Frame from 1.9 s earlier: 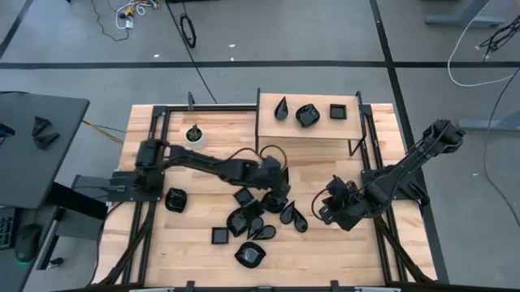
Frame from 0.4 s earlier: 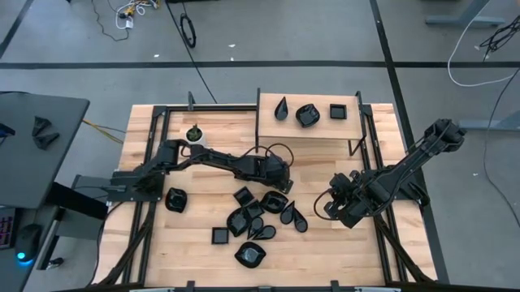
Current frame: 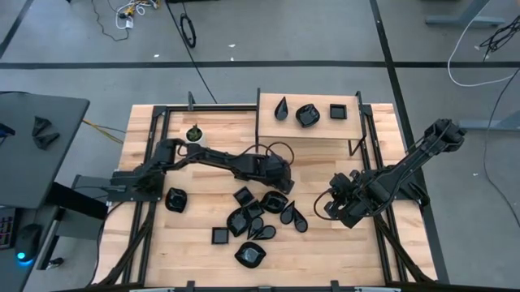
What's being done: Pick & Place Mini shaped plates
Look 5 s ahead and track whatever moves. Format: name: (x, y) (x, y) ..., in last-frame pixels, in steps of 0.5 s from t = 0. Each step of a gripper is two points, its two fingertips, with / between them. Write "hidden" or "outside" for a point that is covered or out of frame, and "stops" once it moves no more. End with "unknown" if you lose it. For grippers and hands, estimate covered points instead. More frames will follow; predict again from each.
black teardrop plate: hidden (289, 186) (289, 110) (283, 104) (283, 107) (282, 108) (281, 108) (281, 108) (281, 108) (281, 108) hidden
robot's left gripper: (280, 181)/(280, 181) (285, 185)/(285, 185) (284, 114)/(284, 114) (278, 109)/(278, 109) (277, 111)/(278, 112) (275, 109)/(278, 110) (273, 118)/(273, 118) (281, 113)/(281, 114) (281, 124)/(281, 124) (286, 115)/(286, 115) (286, 110)/(286, 110)

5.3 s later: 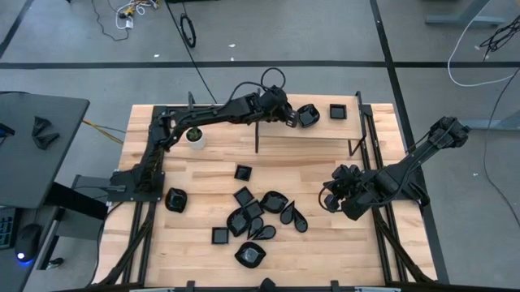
robot's left gripper: (289, 111)/(289, 111) (281, 115)/(282, 115) (281, 113)/(281, 113) (286, 116)/(287, 116) (284, 118)/(284, 118) (280, 115)/(281, 115) (266, 129)/(267, 129) (247, 176)/(247, 177) (233, 199)/(234, 200) (227, 186)/(227, 186) (227, 182)/(227, 182)
robot's right gripper: (324, 185)/(324, 185) (323, 184)/(323, 184) (323, 184)/(323, 183) (322, 181)/(322, 181) (321, 182)/(321, 182) (320, 183)/(320, 183) (318, 184)/(318, 184) (315, 193)/(316, 192) (287, 201)/(289, 196) (277, 196)/(281, 190) (278, 196)/(281, 191)

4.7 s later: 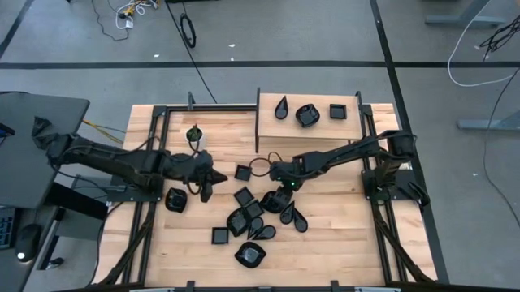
black leaf-shaped dish: (274, 202) (274, 201) (273, 200) (278, 186) (291, 154) (304, 122) (307, 115) stops
robot's left gripper: (228, 179)/(228, 179) (228, 180)/(228, 180) (228, 176)/(228, 176) (228, 176)/(228, 176) (228, 168)/(228, 169) (228, 165)/(228, 165) (228, 166)/(228, 166) (228, 167)/(228, 168) (228, 167)/(228, 167) (225, 186)/(225, 186) (220, 192)/(220, 193)
robot's right gripper: (281, 195)/(284, 189) (277, 195)/(278, 192) (278, 200)/(278, 200) (282, 169)/(282, 169) (317, 118)/(317, 118) (314, 122)/(315, 123) (308, 117)/(315, 122) (311, 109)/(316, 108) (274, 182)/(274, 181) (255, 213)/(255, 210) (257, 218)/(253, 212)

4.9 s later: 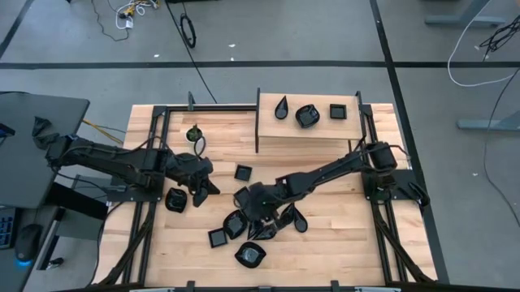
black square plate: hidden hidden (253, 211) hidden hidden hidden hidden (338, 116) stops
robot's left gripper: (220, 193)/(220, 193) (220, 191)/(220, 192) (220, 191)/(220, 191) (221, 189)/(221, 190) (225, 183)/(225, 183) (231, 169)/(231, 169) (231, 152)/(231, 152) stops
robot's right gripper: (257, 218)/(254, 211) (258, 217)/(255, 212) (260, 218)/(257, 214) (258, 213)/(257, 213) (275, 190)/(275, 190) (339, 132)/(339, 131) (341, 114)/(341, 114) (340, 116)/(340, 115) (341, 114)/(342, 108) (343, 116)/(344, 112) (334, 124)/(334, 122)

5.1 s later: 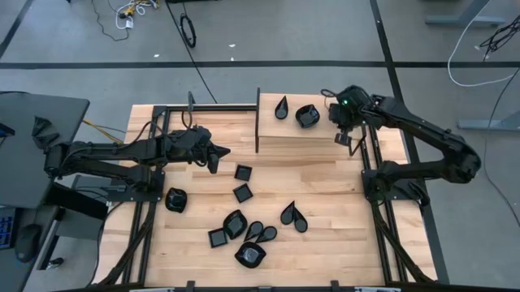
black teardrop plate: (300, 221) (300, 221) (300, 221) (300, 221) (300, 221) (300, 221) (300, 221) hidden hidden hidden (278, 119)
robot's right gripper: (335, 123)/(336, 121) (345, 112)/(346, 112) (339, 108)/(339, 108) (339, 113)/(339, 113) (339, 109)/(339, 109) (300, 145)/(300, 145) (301, 214)/(303, 212) (303, 223)/(307, 218) (304, 220)/(304, 220) (301, 213)/(301, 213) (283, 119)/(283, 119)

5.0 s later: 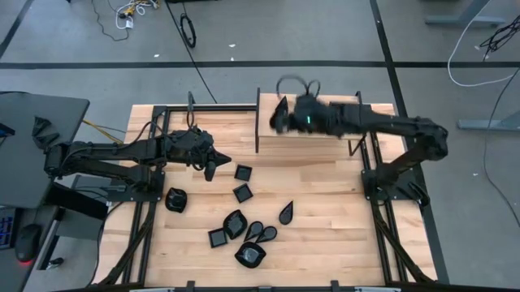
black teardrop plate: (278, 119) (282, 103) (281, 106) stops
robot's right gripper: (283, 119)/(283, 119) (287, 107)/(287, 107) (288, 108)/(289, 108) (287, 110)/(288, 110) (280, 104)/(286, 103) (276, 118)/(276, 118) (281, 118)/(281, 118) (282, 120)/(282, 120) (280, 116)/(280, 116) (275, 139)/(275, 139) (306, 189)/(307, 189)

